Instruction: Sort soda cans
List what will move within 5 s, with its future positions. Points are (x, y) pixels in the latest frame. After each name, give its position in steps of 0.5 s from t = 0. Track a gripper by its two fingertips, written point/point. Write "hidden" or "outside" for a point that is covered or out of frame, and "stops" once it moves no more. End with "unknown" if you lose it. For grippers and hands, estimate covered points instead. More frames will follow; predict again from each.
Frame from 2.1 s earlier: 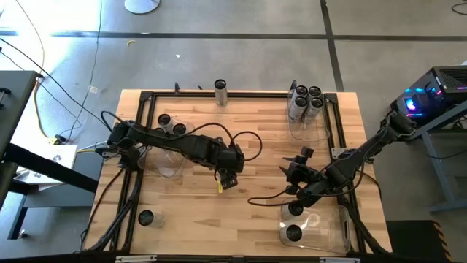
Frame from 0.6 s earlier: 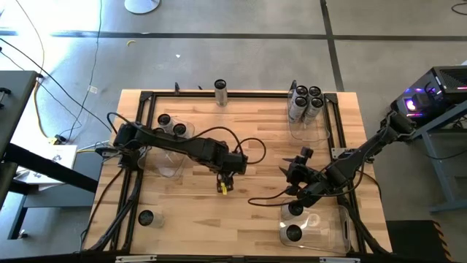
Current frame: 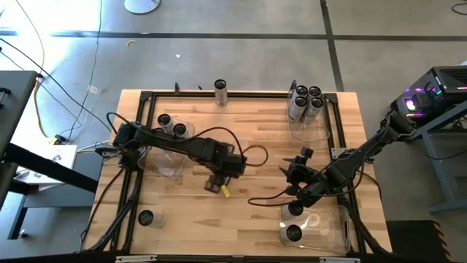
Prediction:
robot's left gripper: (226, 165)/(221, 177) (220, 169)/(210, 179) (221, 168)/(213, 179) (219, 162)/(214, 175) (213, 156)/(210, 169) (215, 154)/(213, 169) (212, 149)/(211, 165) (202, 143)/(213, 150) (203, 151)/(217, 153) (209, 159)/(223, 160) (203, 155)/(217, 159)

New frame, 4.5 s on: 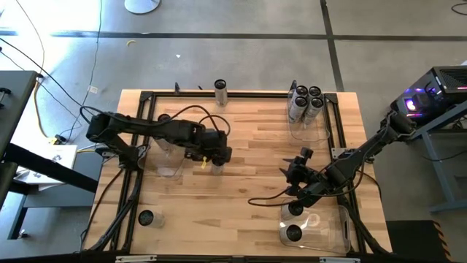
silver can with black top: (217, 164) (214, 162) (211, 159) (209, 158) (209, 156) hidden hidden hidden hidden (191, 148) (183, 143)
robot's left gripper: (209, 159)/(223, 160) (203, 155)/(217, 159) (198, 148)/(212, 153) (200, 150)/(214, 155) (203, 143)/(213, 150) (202, 143)/(212, 150) (194, 146)/(206, 154) (196, 150)/(205, 157) (200, 159)/(196, 171) (193, 146)/(187, 159) (177, 135)/(173, 149)

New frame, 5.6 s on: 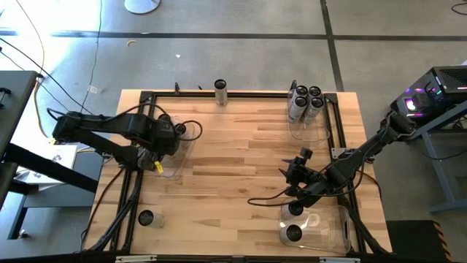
robot's left gripper: (165, 143)/(161, 154) (171, 137)/(168, 149) (174, 132)/(172, 146) (175, 124)/(174, 139) (186, 111)/(189, 127) (214, 134)/(217, 150) (224, 136)/(228, 150) (216, 93)/(225, 104) (214, 74)/(224, 83) (218, 77)/(229, 86) (219, 81)/(229, 89)
robot's right gripper: (279, 168)/(282, 161) (279, 169)/(282, 161) (278, 170)/(281, 162) (271, 166)/(275, 158) (251, 153)/(255, 143) (262, 155)/(266, 142) (259, 155)/(265, 145) (256, 154)/(261, 144) (252, 154)/(257, 144) stops

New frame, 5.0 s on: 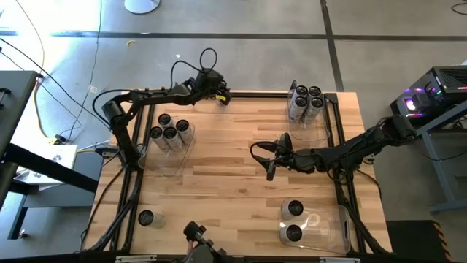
silver can with black top: (222, 94) (228, 100) (238, 119) (242, 130) (247, 141) (251, 153) stops
robot's left gripper: (219, 81)/(229, 89) (227, 90)/(234, 98) (240, 107)/(245, 117) (251, 131)/(254, 142) (254, 142)/(256, 154) (254, 139)/(257, 153) (256, 138)/(258, 152) (252, 133)/(254, 149) (223, 121)/(229, 135) (213, 136)/(219, 150) (219, 143)/(223, 158)
robot's right gripper: (252, 155)/(257, 145) (253, 157)/(257, 146) (253, 165)/(256, 153) (253, 165)/(256, 153) (253, 165)/(256, 153) (253, 165)/(256, 153) (253, 165)/(256, 153) (253, 165)/(256, 153) (252, 162)/(256, 151) (243, 167)/(247, 156) (248, 167)/(251, 156)

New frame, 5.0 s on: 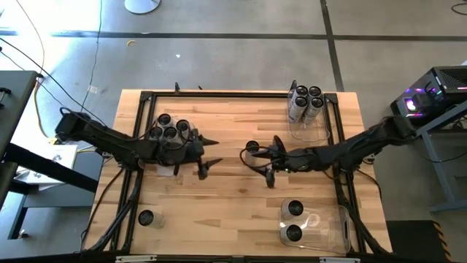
robot's left gripper: (219, 143)/(223, 158) (235, 150)/(237, 166) (239, 149)/(240, 163) (245, 152)/(244, 166) (240, 175)/(235, 187) (238, 157)/(237, 166) (237, 156)/(237, 159) (238, 150)/(238, 150) (244, 142)/(244, 142) (252, 142)/(252, 142) (245, 158)/(245, 158)
robot's right gripper: (248, 167)/(251, 156) (265, 174)/(267, 162) (263, 182)/(266, 171) (261, 176)/(265, 166) (265, 177)/(269, 167) (266, 176)/(271, 166) (265, 174)/(269, 164) (259, 176)/(260, 173) (256, 172)/(257, 172) (257, 162)/(257, 162) (266, 155)/(266, 155)

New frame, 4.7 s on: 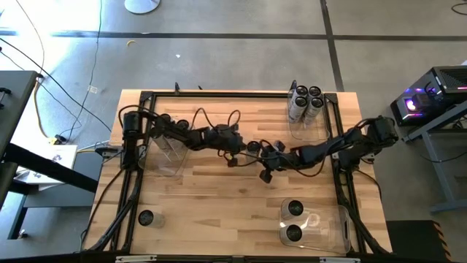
silver can with black top: (252, 153) (255, 158) (257, 162) (259, 166) (259, 166) (259, 166) (259, 166) (266, 166) (293, 183) (312, 194) (316, 194)
robot's left gripper: (250, 148)/(250, 148) (246, 154)/(246, 154) (250, 162)/(250, 162) (246, 164)/(246, 164) (243, 162)/(243, 162) (234, 159)/(234, 159) (233, 159)/(233, 159) stops
robot's right gripper: (258, 160)/(258, 160) (270, 159)/(270, 159) (264, 166)/(264, 166) (275, 171)/(275, 171) (270, 170)/(273, 164) (257, 170)/(260, 152) (253, 169)/(256, 153) (255, 167)/(257, 155) (291, 183)/(294, 169) (312, 190)/(316, 178) (315, 192)/(318, 178)

